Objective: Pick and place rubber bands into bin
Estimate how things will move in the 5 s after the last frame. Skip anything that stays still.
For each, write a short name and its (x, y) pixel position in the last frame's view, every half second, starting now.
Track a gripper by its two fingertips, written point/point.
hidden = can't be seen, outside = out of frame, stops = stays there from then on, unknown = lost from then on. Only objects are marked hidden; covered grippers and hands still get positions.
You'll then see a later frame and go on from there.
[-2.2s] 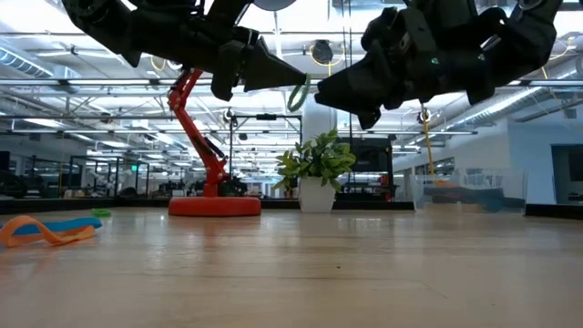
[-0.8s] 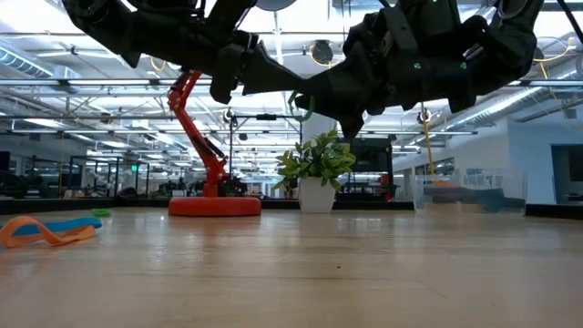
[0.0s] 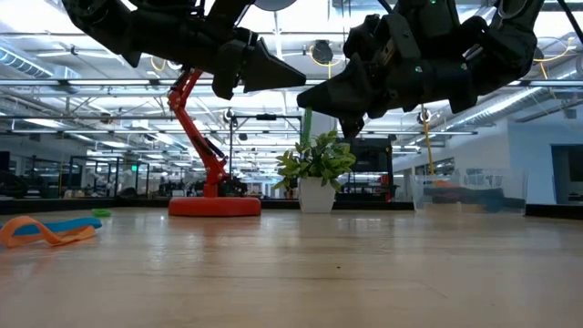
green rubber band: (307, 123) (312, 118) (369, 110) (421, 122) (444, 160) (452, 177) (451, 182) stops
robot's left gripper: (305, 78)/(306, 80) (302, 81)/(304, 87) (300, 85)/(304, 92) (300, 86)/(303, 93) (300, 86)/(303, 92) (300, 86)/(303, 92) (300, 86)/(303, 92) (269, 142)/(260, 154) (179, 152)/(147, 141) (111, 175)/(90, 159) (73, 210)/(54, 199)
robot's right gripper: (301, 101)/(301, 101) (303, 106)/(303, 106) (360, 98)/(360, 98) (419, 115)/(419, 115) (441, 155)/(441, 155) (444, 174)/(445, 174) (440, 174)/(448, 172) (399, 122)/(407, 126) (380, 108)/(385, 113) (378, 129)/(383, 133) (378, 140)/(383, 142)

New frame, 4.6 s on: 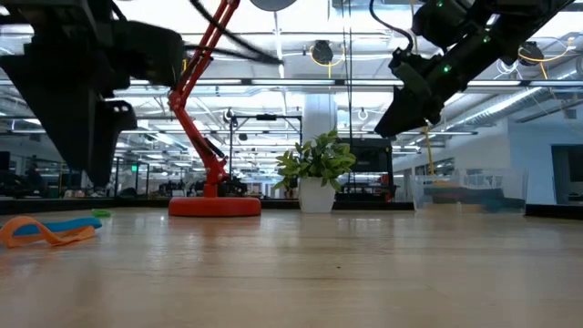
blue rubber band: (55, 226) (55, 226) (55, 226) (56, 229) (50, 231) (50, 231) (51, 230) (70, 217) (112, 193) (154, 168) (205, 137)
robot's left gripper: (104, 181)/(85, 166) (52, 222)/(29, 214) (48, 241)/(26, 239) (37, 250)/(27, 250) (33, 256)/(22, 255) (37, 255)/(27, 255) (38, 256)/(32, 256) (36, 252)/(35, 252) (59, 213)/(59, 213) (104, 168)/(104, 168) (254, 105)/(254, 105)
robot's right gripper: (378, 130)/(383, 134) (378, 142)/(383, 145) (378, 143)/(383, 146) (378, 143)/(383, 146) (378, 143)/(383, 146) (378, 143)/(383, 146) (378, 143)/(383, 146) (378, 143)/(383, 146) (378, 143)/(383, 146) (377, 142)/(382, 145) (360, 85)/(355, 94)

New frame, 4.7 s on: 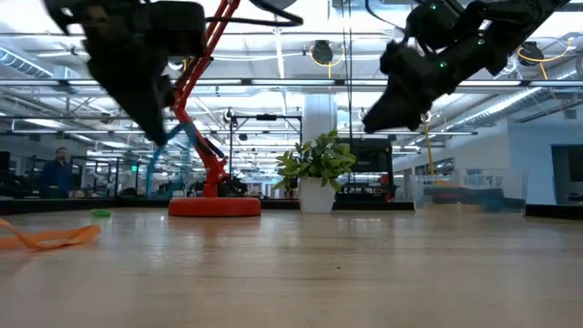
blue rubber band: (170, 159) (228, 123) (285, 86) (300, 76) (304, 72) (306, 69) (307, 66) (308, 65) (321, 77) (353, 89) (423, 115)
robot's left gripper: (171, 140)/(171, 140) (279, 85)/(279, 85) (293, 68)/(293, 68) (295, 68)/(295, 68) (293, 70)/(293, 70) (293, 71)/(293, 71) (298, 61)/(298, 61) (299, 60)/(299, 59) (298, 63)/(298, 60) (277, 97)/(274, 94) (274, 100)/(271, 97)
robot's right gripper: (365, 122)/(367, 130) (364, 62)/(355, 72) (323, 62)/(317, 71) (316, 53)/(309, 63) (313, 47)/(309, 54) (312, 40)/(308, 47) (312, 50)/(308, 57) (305, 73)/(304, 73) (305, 73)/(304, 73) (341, 84)/(341, 84) (419, 97)/(419, 97)

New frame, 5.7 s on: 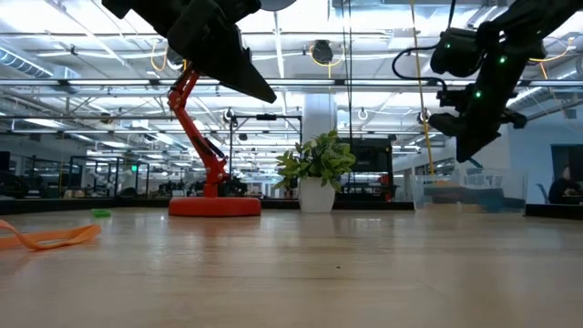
blue rubber band: (469, 167) (468, 178) (466, 181) (465, 188) stops
robot's left gripper: (275, 99)/(272, 96) (275, 99)/(272, 96) (275, 99)/(272, 95) (275, 99)/(272, 95) (269, 106)/(267, 101) (195, 156)/(191, 155) (104, 179)/(112, 182) (95, 205)/(105, 209) (88, 207)/(100, 212) (89, 219)/(100, 222) (88, 219)/(101, 223)
robot's right gripper: (460, 158)/(460, 158) (461, 168)/(461, 168) (459, 169)/(463, 169) (455, 169)/(467, 168) (438, 153)/(447, 153) (379, 88)/(378, 94) (375, 99)/(375, 102) stops

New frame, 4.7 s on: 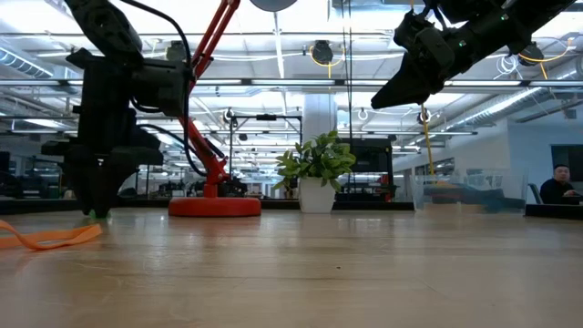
green rubber band: (100, 214) (101, 214) (112, 210) (145, 199) (262, 125) (304, 78) (303, 82) (303, 83) (302, 84) (307, 87) (317, 98)
robot's left gripper: (87, 219)/(99, 222) (93, 220)/(101, 222) (100, 220)/(100, 220) (131, 184)/(131, 184) (256, 106)/(255, 106) (297, 71)/(297, 71) (296, 73)/(296, 72) (296, 71)/(296, 70) (295, 73)/(296, 72) (295, 76)/(295, 74) (290, 87)/(292, 78)
robot's right gripper: (374, 101)/(374, 105) (374, 102)/(374, 105) (374, 102)/(374, 105) (374, 102)/(374, 105) (374, 102)/(374, 105) (374, 96)/(374, 104) (341, 59)/(334, 66) (308, 71)/(304, 73) (305, 75)/(304, 76) (305, 79)/(305, 79) (305, 83)/(305, 83)

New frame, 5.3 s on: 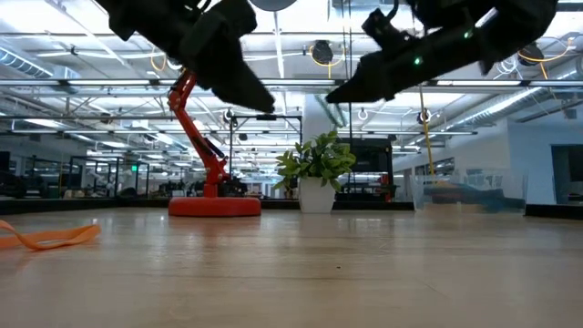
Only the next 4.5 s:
green rubber band: (332, 110) (402, 98) (432, 134) (462, 169) (467, 179) (466, 185) stops
robot's left gripper: (273, 111)/(272, 104) (252, 133)/(247, 128) (255, 131)/(250, 125) (257, 129)/(252, 123) (257, 129)/(252, 123) (256, 129)/(252, 123) (208, 156)/(194, 150) (159, 168)/(129, 153) (119, 233)/(69, 234) (78, 238)/(57, 238)
robot's right gripper: (328, 100)/(328, 100) (401, 89)/(401, 89) (439, 141)/(439, 141) (457, 172)/(457, 172) (459, 173)/(461, 173) (449, 172)/(462, 170) (382, 132)/(385, 134) (372, 116)/(374, 120) stops

